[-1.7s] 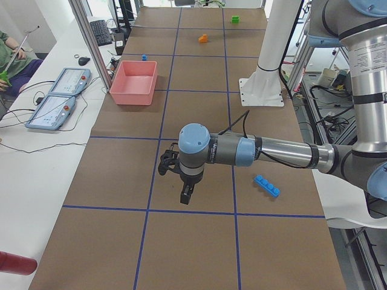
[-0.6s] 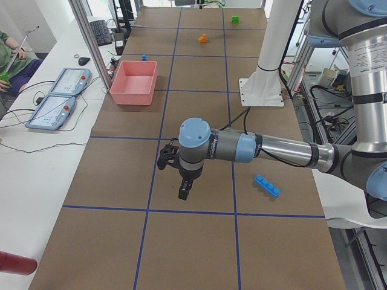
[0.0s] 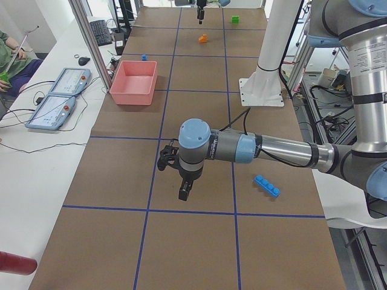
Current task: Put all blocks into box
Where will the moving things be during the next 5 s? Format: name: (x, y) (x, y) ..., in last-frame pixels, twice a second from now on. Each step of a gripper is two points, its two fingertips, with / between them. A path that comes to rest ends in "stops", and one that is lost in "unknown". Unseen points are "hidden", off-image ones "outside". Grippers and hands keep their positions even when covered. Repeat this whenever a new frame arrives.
orange block: (203, 39) (203, 39) (203, 39) (203, 39) (202, 39) (197, 36) (184, 36) (165, 39) (153, 51) (141, 62) (141, 72)
robot's right gripper: (201, 23)/(199, 18) (202, 34)/(201, 28) (206, 38)/(204, 33) (205, 39)/(204, 35) (205, 39)/(205, 37) (203, 36)/(202, 34) (188, 34)/(187, 32) (166, 39)/(166, 36) (145, 48)/(146, 45) (140, 62)/(141, 59) (143, 72)/(144, 69)

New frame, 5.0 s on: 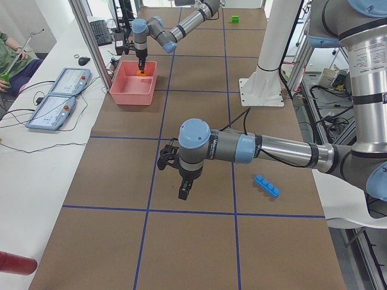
purple block: hidden hidden hidden hidden (188, 159) (188, 159) (188, 159) (188, 159) (188, 159) (189, 154) (190, 149)
robot's left gripper: (185, 197)/(192, 176) (185, 197)/(192, 176) (185, 196)/(192, 176) (168, 184)/(178, 166) (163, 167)/(175, 151) (174, 159)/(186, 146) (182, 155)/(196, 147) (182, 157)/(197, 151) (182, 162)/(197, 156) (184, 162)/(193, 159) (188, 155)/(193, 152)
robot's right gripper: (143, 73)/(144, 70) (144, 74)/(145, 71) (142, 74)/(143, 66) (137, 61)/(140, 53) (145, 43)/(148, 35) (173, 31)/(173, 24) (193, 23)/(192, 16) (197, 22)/(197, 16) stops

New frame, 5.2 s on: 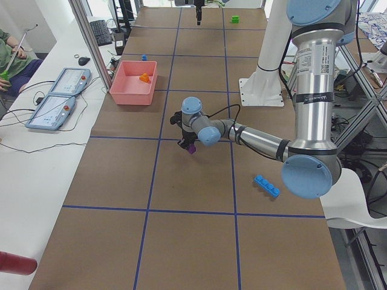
purple block: (190, 147) (177, 124) (163, 101) (149, 89) (134, 82) hidden hidden hidden hidden hidden hidden
robot's left gripper: (187, 149)/(191, 145) (178, 128)/(181, 123) (165, 103)/(167, 98) (150, 87)/(151, 83) (137, 84)/(137, 81) (134, 88)/(135, 84) (135, 86)/(139, 77) (140, 82)/(144, 72) (148, 108)/(155, 97) (161, 135)/(171, 122) (165, 137)/(175, 123)
robot's right gripper: (199, 25)/(198, 18) (197, 26)/(196, 19) (196, 26)/(195, 19) (195, 27)/(194, 20) (194, 28)/(193, 21) (193, 28)/(193, 21) (192, 28)/(191, 22) (178, 33)/(178, 26) (161, 41)/(162, 34) (150, 50)/(151, 43) (145, 57)/(146, 50)

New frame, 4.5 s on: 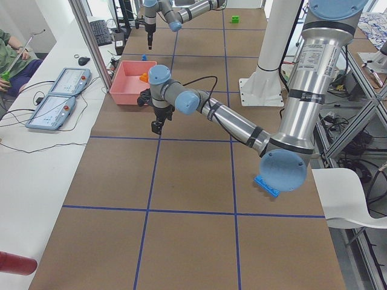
small blue block: (144, 58) (144, 58) (144, 58) (144, 58) (137, 53) (130, 50) (134, 64) (139, 81) (141, 92) stops
robot's left gripper: (160, 134)/(170, 121) (165, 137)/(175, 123) (165, 137)/(175, 123) (165, 137)/(175, 123) (166, 136)/(175, 122) (166, 136)/(175, 122) (166, 136)/(175, 122) (166, 137)/(175, 123) (166, 137)/(176, 123) (178, 143)/(187, 128) (190, 152)/(200, 138)
robot's right gripper: (150, 49)/(151, 42) (145, 57)/(146, 50) (145, 62)/(146, 55) (145, 62)/(145, 58) (139, 55)/(139, 52) (130, 50)/(131, 48) (130, 64)/(133, 62) (136, 76)/(140, 71) (135, 75)/(140, 68) (143, 58)/(148, 50) (165, 39)/(168, 32)

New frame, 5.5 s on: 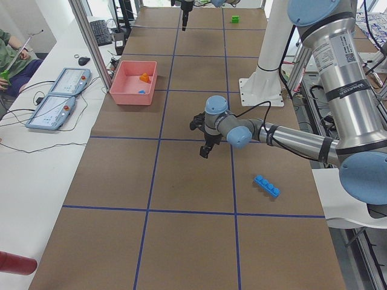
long blue block: (267, 185) (267, 185) (267, 185) (267, 185) (267, 185) (267, 185) (267, 185) (263, 180) (253, 165) (243, 149) (222, 121)
robot's left gripper: (207, 157)/(218, 145) (232, 165)/(245, 155) (243, 175)/(256, 165) (253, 180)/(265, 169) (255, 182)/(267, 172) (258, 183)/(266, 175) (259, 183)/(266, 177) (260, 183)/(265, 179) (257, 174)/(261, 170) (238, 148)/(241, 144) (219, 115)/(221, 110)
robot's right gripper: (185, 30)/(185, 23) (196, 26)/(196, 19) (204, 25)/(203, 19) stops

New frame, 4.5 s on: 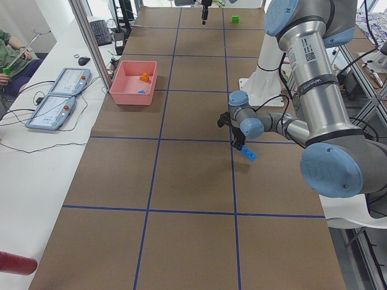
long blue block: (244, 150) (223, 123) (202, 95) (180, 69) (157, 59) (142, 56) (142, 67) (142, 77) (142, 82) stops
robot's left gripper: (239, 150)/(242, 146) (220, 117)/(222, 112) (200, 88)/(201, 82) (176, 70)/(177, 65) (151, 58)/(150, 54) (134, 56)/(133, 52) (131, 69)/(130, 65) (136, 74)/(135, 71) (139, 75)/(136, 65) (144, 66)/(142, 55) (156, 69)/(157, 58)

